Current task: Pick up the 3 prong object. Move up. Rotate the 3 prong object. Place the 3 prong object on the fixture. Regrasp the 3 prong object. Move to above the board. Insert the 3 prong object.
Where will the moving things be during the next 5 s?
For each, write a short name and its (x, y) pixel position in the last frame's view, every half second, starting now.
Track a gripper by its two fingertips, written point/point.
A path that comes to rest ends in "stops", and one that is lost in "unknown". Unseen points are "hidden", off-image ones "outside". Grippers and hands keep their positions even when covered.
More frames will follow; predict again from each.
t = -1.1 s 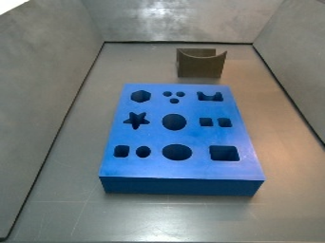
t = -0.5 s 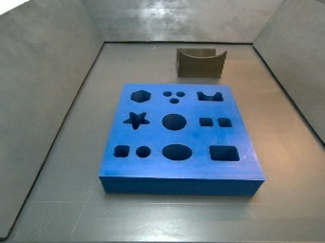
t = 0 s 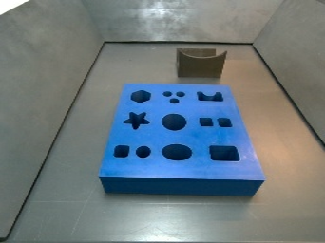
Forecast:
red three-prong object: hidden hidden hidden hidden hidden hidden (156, 5) (164, 16) (164, 31) (168, 46) (171, 59)
gripper: outside outside outside outside outside outside outside (181, 6)/(159, 1) (177, 35)/(160, 28) (178, 52)/(167, 44) (178, 60)/(168, 52)

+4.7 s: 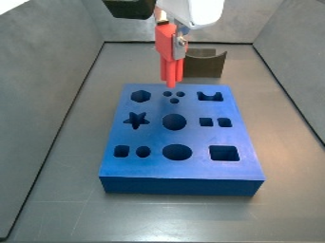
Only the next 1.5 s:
red three-prong object: (170, 52) (172, 64) (171, 70) (168, 76)
gripper: (177, 55)/(168, 47) (179, 66)/(169, 58) (182, 70)/(172, 63) (174, 76)/(165, 69)

